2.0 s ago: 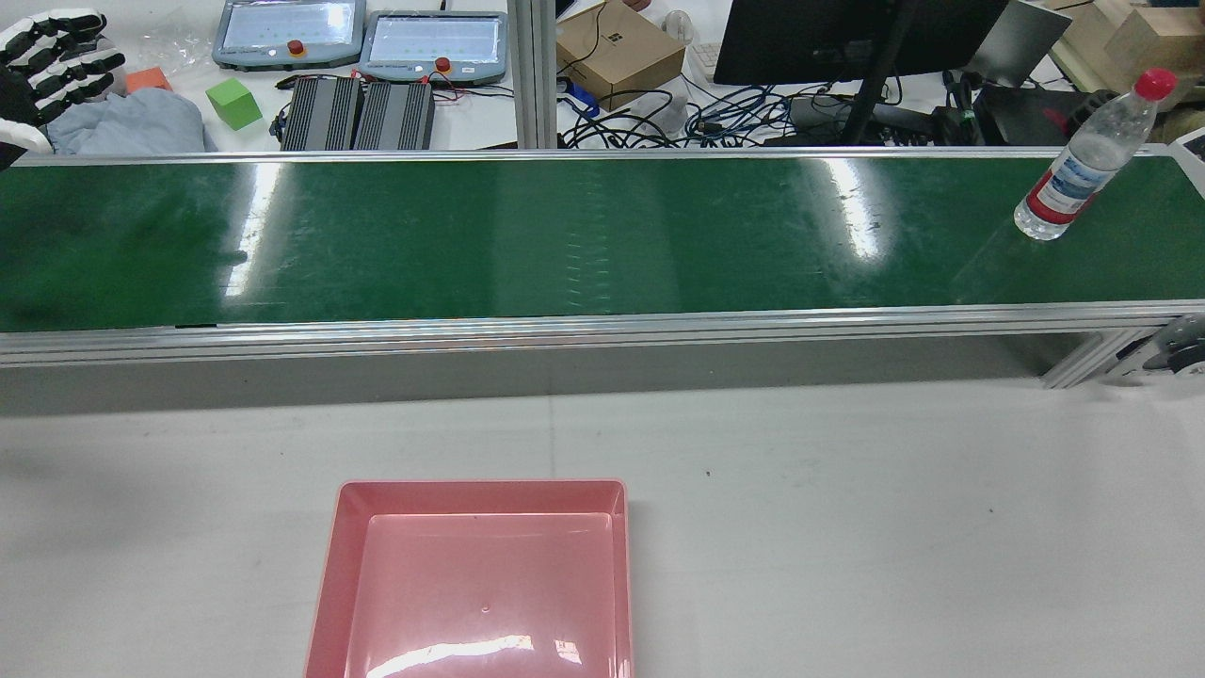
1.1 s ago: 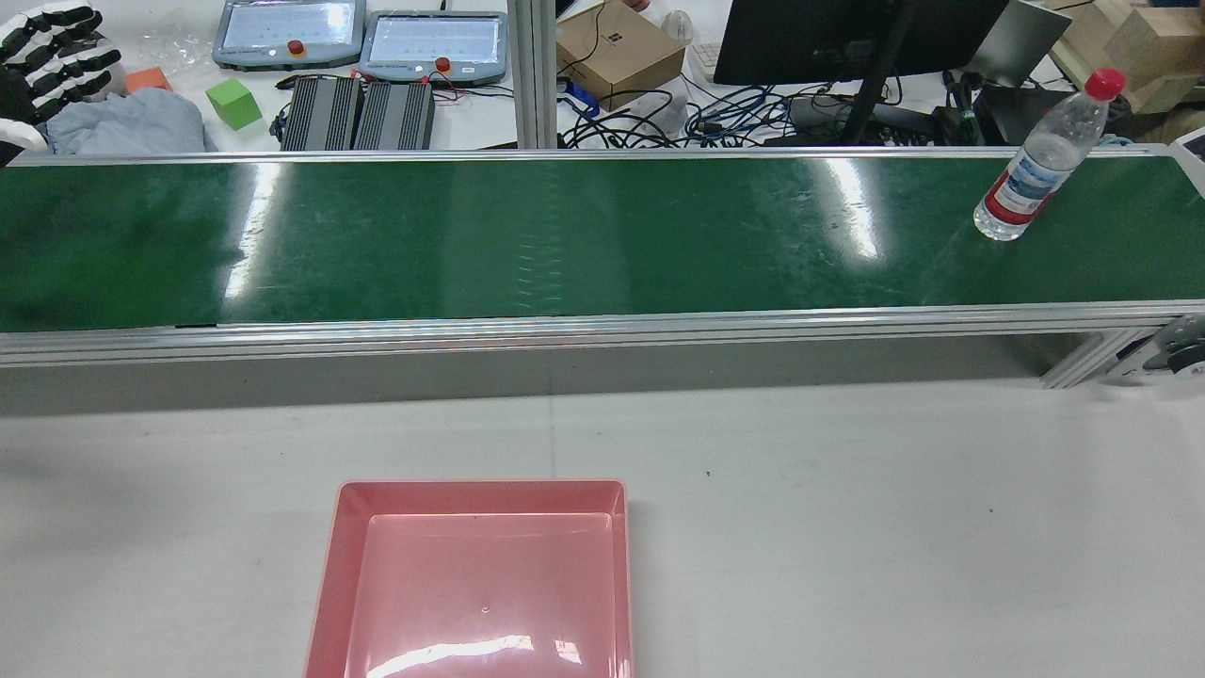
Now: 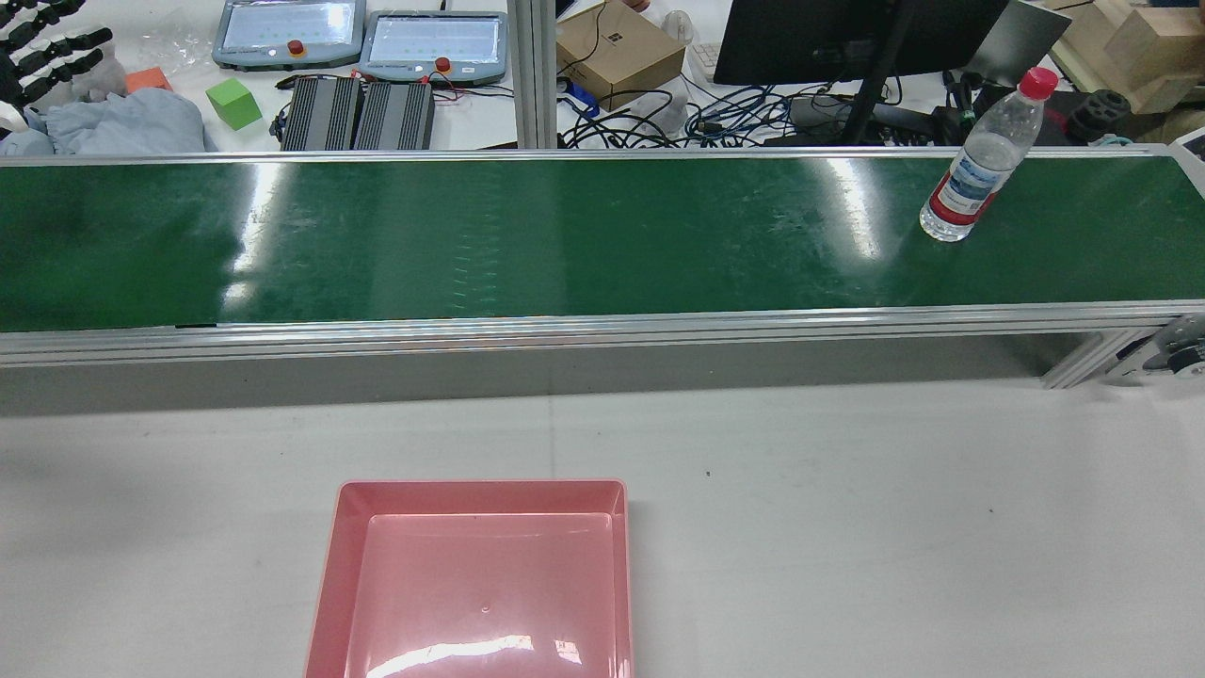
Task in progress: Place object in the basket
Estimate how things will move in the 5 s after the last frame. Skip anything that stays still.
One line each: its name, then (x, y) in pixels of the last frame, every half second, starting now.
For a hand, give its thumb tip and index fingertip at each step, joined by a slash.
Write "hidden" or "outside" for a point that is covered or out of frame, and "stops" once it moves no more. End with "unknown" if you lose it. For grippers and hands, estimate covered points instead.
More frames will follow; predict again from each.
clear water bottle with red cap: (985, 160) (957, 160) (928, 160) (898, 160) (870, 160) (842, 160) (815, 160) (788, 160) (759, 161) (728, 162) (699, 162)
five-fingered robot hand: (23, 126)/(83, 0) (20, 125)/(79, 0) (19, 124)/(77, 0) (17, 122)/(76, 0) (16, 123)/(77, 0) (18, 125)/(80, 0) (20, 127)/(81, 0) (22, 129)/(82, 0) (30, 136)/(91, 5) (45, 146)/(105, 14) (68, 158)/(125, 26)

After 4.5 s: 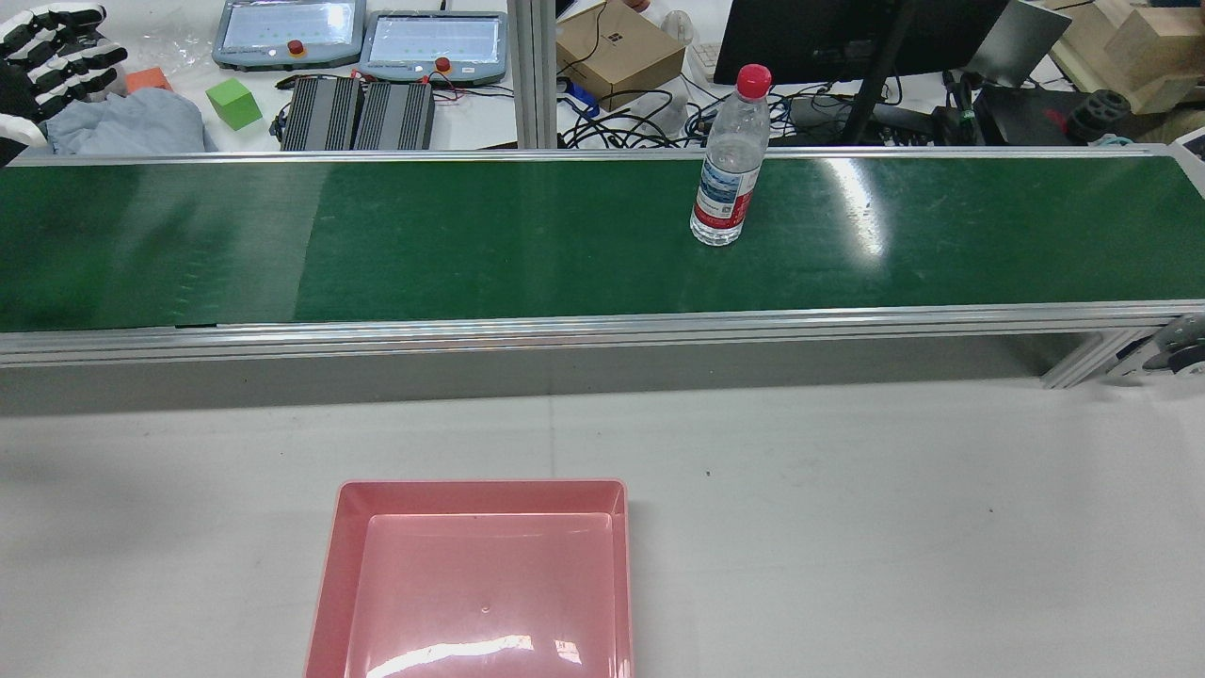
clear water bottle with red cap: (730, 162) (701, 162) (671, 162) (641, 162) (611, 162) (581, 162) (548, 162) (518, 162) (486, 162) (454, 162) (422, 162)
five-fingered robot hand: (43, 145)/(104, 13) (66, 157)/(124, 25) (89, 169)/(145, 37) (115, 175)/(169, 43) (146, 169)/(197, 37) (184, 149)/(223, 14) (232, 179)/(259, 40) (243, 187)/(272, 55) (272, 193)/(310, 68) (308, 202)/(352, 76) (323, 188)/(360, 59)

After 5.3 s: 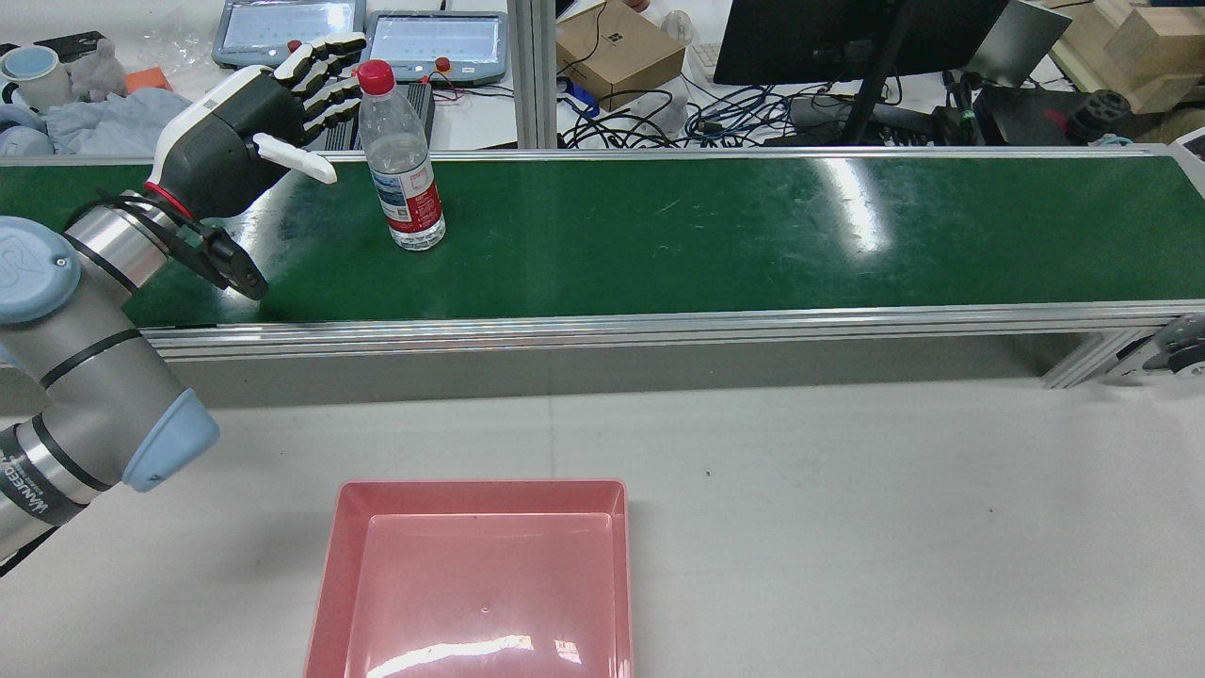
clear water bottle with red cap: (399, 162) (367, 162) (346, 160) (332, 153) (335, 136) (390, 194) (447, 279) (455, 360) (440, 450) (407, 548) (379, 615)
five-fingered robot hand: (333, 177)/(363, 40) (348, 194)/(379, 59) (361, 208)/(392, 91) (375, 212)/(398, 110) (389, 189)/(385, 91) (430, 278)/(445, 143) (471, 395)/(511, 221) (475, 485)/(524, 295) (373, 460)/(515, 301) (314, 472)/(502, 293) (346, 527)/(485, 283)

